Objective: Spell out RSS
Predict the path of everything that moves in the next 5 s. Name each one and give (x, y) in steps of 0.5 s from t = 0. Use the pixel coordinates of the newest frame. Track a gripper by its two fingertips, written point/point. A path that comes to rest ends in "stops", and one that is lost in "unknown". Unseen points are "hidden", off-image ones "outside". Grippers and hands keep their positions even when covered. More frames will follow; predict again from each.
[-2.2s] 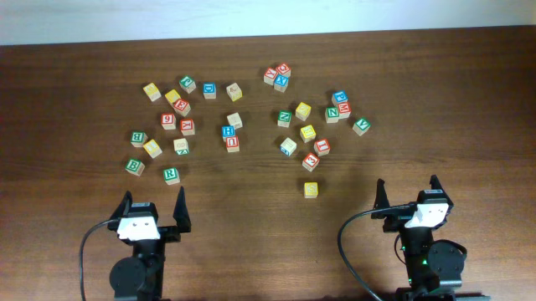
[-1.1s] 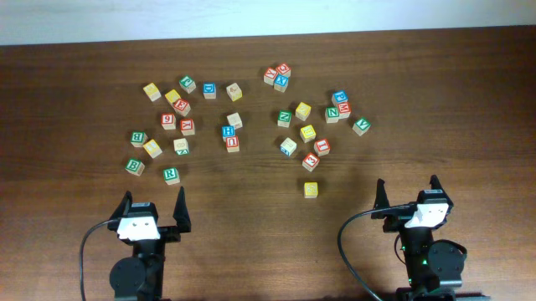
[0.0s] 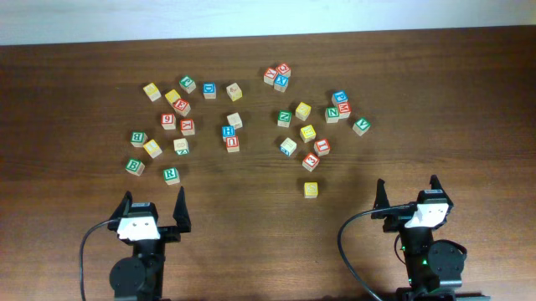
robot's left gripper: (131, 193)/(176, 189) (131, 193)/(176, 189) (131, 193)/(177, 189) (144, 182)/(191, 188) (111, 181)/(181, 202) (186, 131)/(223, 160) (185, 159)/(220, 154) (132, 173)/(170, 152) (152, 184)/(181, 172) (162, 183)/(187, 174) (165, 180)/(180, 175)

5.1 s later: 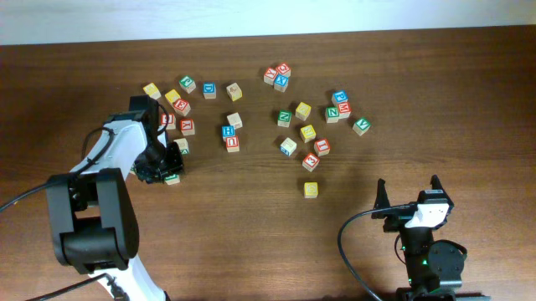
green R block: (172, 176) (172, 176) (171, 175) (174, 165) (238, 184) (253, 198) (249, 196) stops
robot's left gripper: (165, 180)/(181, 175) (167, 181)/(179, 177) (168, 182)/(177, 178) (172, 169)/(180, 166) (234, 185)/(241, 185) (249, 202)/(256, 202) (242, 201)/(252, 201) (242, 200)/(252, 200) (242, 199)/(253, 199) (241, 198)/(251, 198) (235, 197)/(252, 197)

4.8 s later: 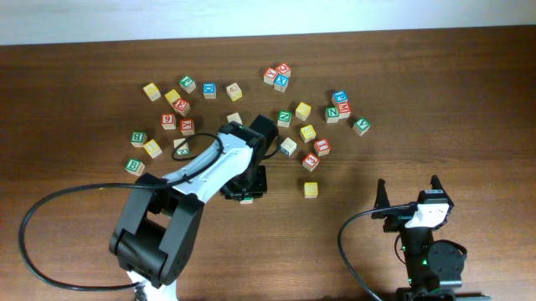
yellow S block: (311, 190) (311, 190) (311, 190) (311, 190) (311, 190) (311, 190) (311, 190) (311, 190) (300, 190) (286, 191) (275, 185)
robot's left gripper: (236, 197)/(251, 197) (230, 194)/(256, 194) (257, 155)/(293, 153) (295, 188)/(327, 191) (297, 190)/(324, 191) (301, 188)/(318, 189) (302, 188)/(317, 189) (304, 190)/(316, 190) (306, 189)/(314, 190) (279, 190)/(288, 190) (270, 183)/(279, 184)

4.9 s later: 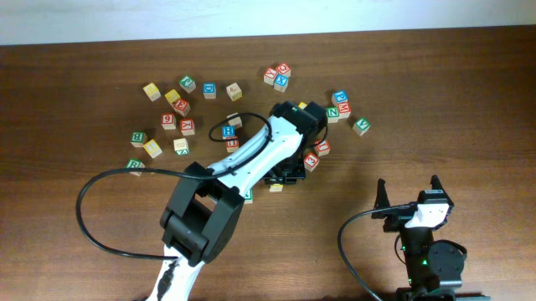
yellow S block: (276, 184) (271, 190) (268, 194) stops
robot's left gripper: (270, 184)/(279, 184) (266, 191)/(274, 191) (263, 195)/(271, 195) (263, 196)/(272, 196) (264, 194)/(274, 194) (264, 194)/(274, 194) (264, 194)/(274, 194) (262, 195)/(273, 195) (260, 194)/(276, 194) (256, 185)/(272, 184) (256, 153)/(272, 151)

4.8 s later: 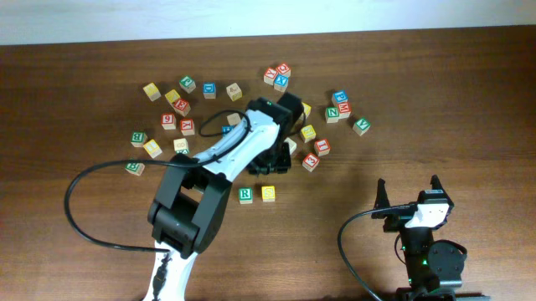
robot's left gripper: (259, 174)/(275, 174) (207, 121)/(245, 113) (163, 131)/(202, 118) (126, 143)/(164, 125) (127, 137)/(165, 118) stops
robot's right gripper: (382, 182)/(427, 180) (382, 182)/(427, 180) (382, 182)/(427, 180) (382, 182)/(427, 180) (371, 183)/(412, 179) (359, 200)/(383, 173) (372, 141)/(417, 127) (334, 110)/(372, 108) (313, 84)/(346, 74) (302, 116)/(322, 102) (302, 120)/(318, 107)

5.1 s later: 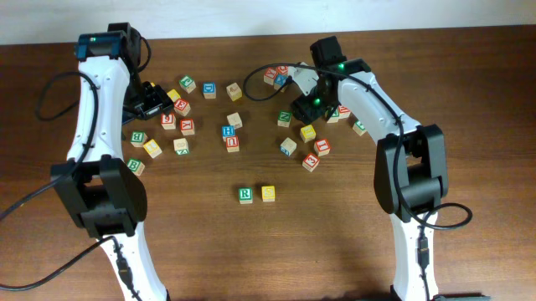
robot's right gripper: (301, 121)/(317, 108) (302, 122)/(315, 112) (302, 122)/(315, 112) (303, 127)/(315, 117) (302, 121)/(312, 113) (305, 120)/(312, 116) (303, 105)/(317, 98) (303, 117)/(318, 110) (303, 121)/(316, 116) (302, 121)/(311, 118) (301, 114)/(307, 111)

